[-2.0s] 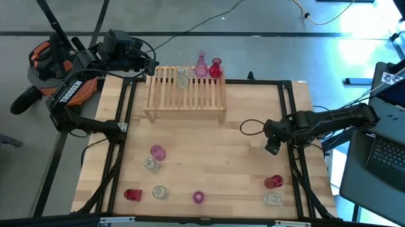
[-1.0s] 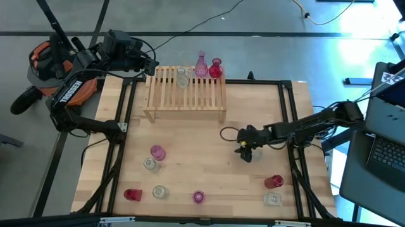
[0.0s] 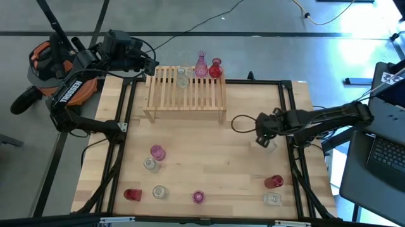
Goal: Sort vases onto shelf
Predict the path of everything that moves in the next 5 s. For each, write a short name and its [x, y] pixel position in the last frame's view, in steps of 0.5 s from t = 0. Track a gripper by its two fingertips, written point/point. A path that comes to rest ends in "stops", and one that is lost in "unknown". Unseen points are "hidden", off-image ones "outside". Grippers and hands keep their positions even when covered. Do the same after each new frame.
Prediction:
clear glass vase: [268, 144] [268, 143] [264, 145] [259, 147] [255, 150] [246, 144] [227, 121] [200, 102] [185, 94] stops
robot's right gripper: [259, 131]/[264, 124] [262, 140]/[267, 135] [255, 139]/[260, 134] [249, 148]/[257, 140] [247, 152]/[253, 144] [239, 149]/[245, 141] [212, 130]/[215, 119] [196, 105]/[197, 95] [173, 98]/[176, 87] [175, 98]/[180, 87] [174, 97]/[180, 86]

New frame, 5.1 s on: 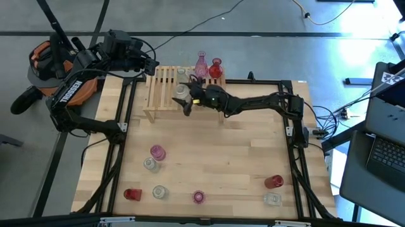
red glass vase: [274, 182] [274, 182] [274, 182] [274, 182] [274, 182] [274, 182] [270, 182] [269, 179] hidden hidden [216, 79]
robot's right gripper: [173, 96]/[179, 84] [173, 92]/[180, 79] [178, 80]/[186, 65] [228, 119]/[227, 104] [277, 174]/[282, 159] [278, 193]/[284, 180] [262, 185]/[269, 175] [263, 179]/[268, 173] [250, 161]/[254, 154] [232, 95]/[237, 88] [215, 82]/[217, 75]

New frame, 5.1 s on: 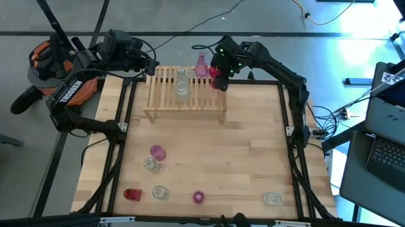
robot's right gripper: [214, 82]/[217, 75] [213, 83]/[216, 76] [213, 84]/[215, 76] [212, 86]/[215, 76] [213, 84]/[217, 74] [218, 85]/[222, 77] [221, 77]/[225, 69] [207, 70]/[208, 66] [206, 73]/[206, 73] [210, 73]/[210, 73] [201, 73]/[201, 73]

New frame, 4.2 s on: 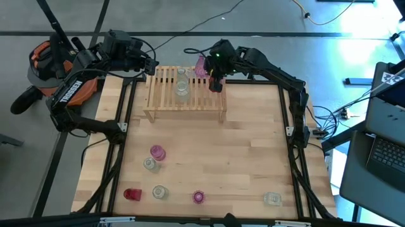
pink glass vase: [199, 197] [199, 197] [199, 197] [199, 197] [199, 197] [199, 197] [199, 197] [199, 197] [199, 197] [199, 197] [193, 191]
robot's right gripper: [208, 72]/[208, 72] [210, 73]/[210, 73] [193, 91]/[193, 91] [197, 150]/[194, 143] [212, 161]/[208, 153] [236, 169]/[230, 161] [228, 186]/[224, 177] [217, 185]/[213, 177] [205, 199]/[200, 191] [200, 201]/[194, 194] [195, 202]/[189, 194]

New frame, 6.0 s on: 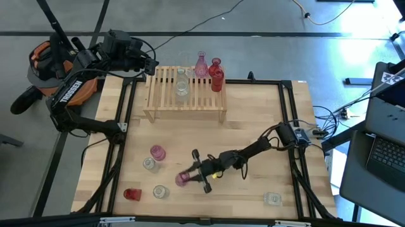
pink glass vase: [182, 179] [189, 149] [195, 119] [200, 98] [200, 94] [199, 94] [198, 92] [199, 91] hidden hidden hidden
robot's right gripper: [182, 179]/[181, 176] [167, 145]/[168, 143] [191, 111]/[193, 110] [198, 91]/[200, 91] [196, 89]/[198, 89] [194, 91]/[201, 89] [192, 90]/[200, 87] [195, 82]/[203, 79] [201, 63]/[205, 59] [200, 90]/[200, 90] [193, 104]/[193, 104]

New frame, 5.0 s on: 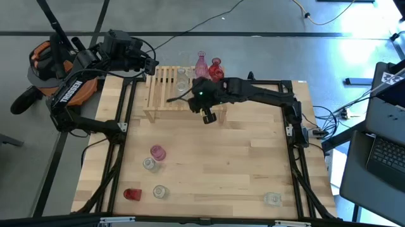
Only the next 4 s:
robot's right gripper: [193, 104]/[193, 104] [195, 100]/[195, 100] [196, 94]/[196, 94] [196, 91]/[196, 91] [195, 90]/[195, 90] [204, 95]/[204, 95] [202, 89]/[202, 89] [199, 89]/[199, 89] [208, 92]/[208, 92]

